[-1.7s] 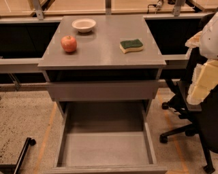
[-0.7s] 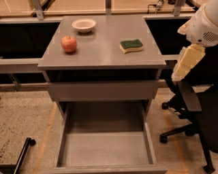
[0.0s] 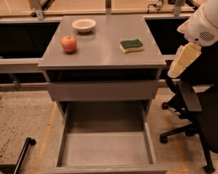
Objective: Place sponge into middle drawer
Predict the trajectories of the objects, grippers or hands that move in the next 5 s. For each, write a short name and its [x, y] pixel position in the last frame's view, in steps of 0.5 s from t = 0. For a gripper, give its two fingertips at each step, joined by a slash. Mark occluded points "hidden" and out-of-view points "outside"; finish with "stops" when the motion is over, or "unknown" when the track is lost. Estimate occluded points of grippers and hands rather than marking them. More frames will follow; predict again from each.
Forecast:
robot gripper: [171, 75]/[178, 30] [161, 63]/[174, 25] [154, 58]/[170, 25] [148, 57]/[167, 28] [143, 55]/[163, 31] [133, 56]/[154, 35] [130, 57]/[150, 36] [128, 57]/[147, 36] [124, 54]/[143, 36] [121, 55]/[139, 38] [120, 54]/[134, 40]

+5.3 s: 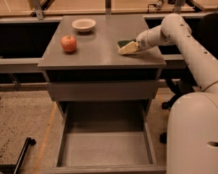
green and yellow sponge: [128, 46] [130, 46] [131, 46] [137, 57] [140, 69] [140, 77] [135, 79] [134, 93] [131, 102] [128, 108] [125, 118]
robot gripper: [120, 52]/[129, 41] [123, 53]/[131, 41] [127, 53]/[133, 42] [135, 65]/[140, 52] [140, 78]/[143, 64] [141, 86]/[143, 72] [136, 89]/[139, 73] [134, 102]/[137, 87] [130, 110]/[134, 96] [127, 116]/[130, 102] [124, 126]/[127, 113]

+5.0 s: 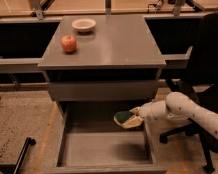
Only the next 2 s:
green and yellow sponge: [125, 118] [123, 121] [119, 124] [113, 131] [107, 137]
robot gripper: [124, 126]/[127, 113] [123, 129]/[125, 115] [118, 132]/[121, 119] [112, 138]/[115, 126] [106, 144]/[110, 133]

